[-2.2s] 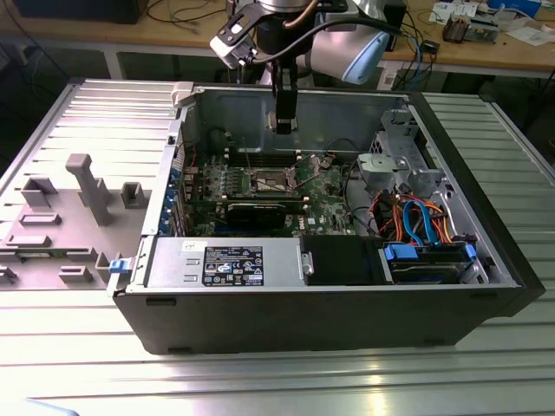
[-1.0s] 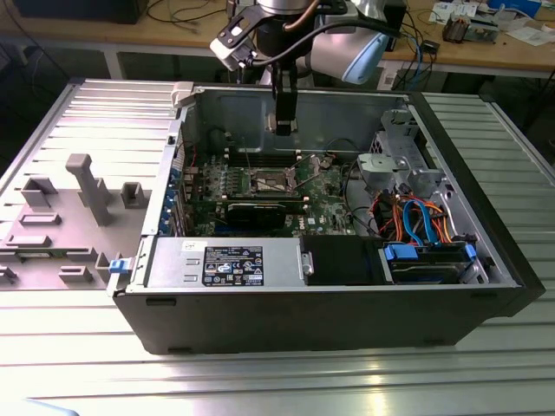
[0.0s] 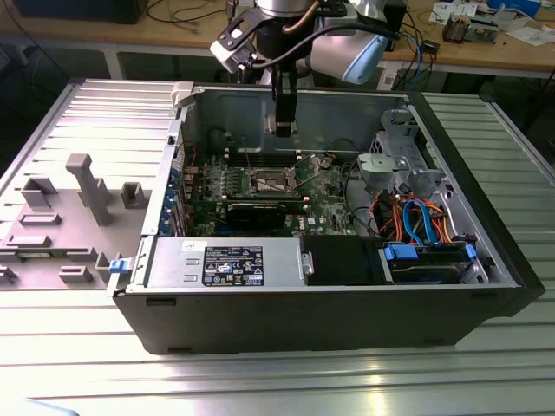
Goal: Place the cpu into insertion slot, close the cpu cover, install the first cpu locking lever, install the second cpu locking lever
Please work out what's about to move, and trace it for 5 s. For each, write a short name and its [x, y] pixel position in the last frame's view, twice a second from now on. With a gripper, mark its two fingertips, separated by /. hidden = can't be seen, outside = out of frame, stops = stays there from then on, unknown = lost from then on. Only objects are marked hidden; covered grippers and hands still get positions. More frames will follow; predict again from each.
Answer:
gripper: [283, 136]/[281, 119] [282, 136]/[281, 119] [282, 137]/[281, 120] [282, 138]/[281, 121] [282, 139]/[281, 122] [282, 139]/[281, 122] [282, 140]/[281, 123] [282, 143]/[280, 126] [282, 144]/[280, 127] stops

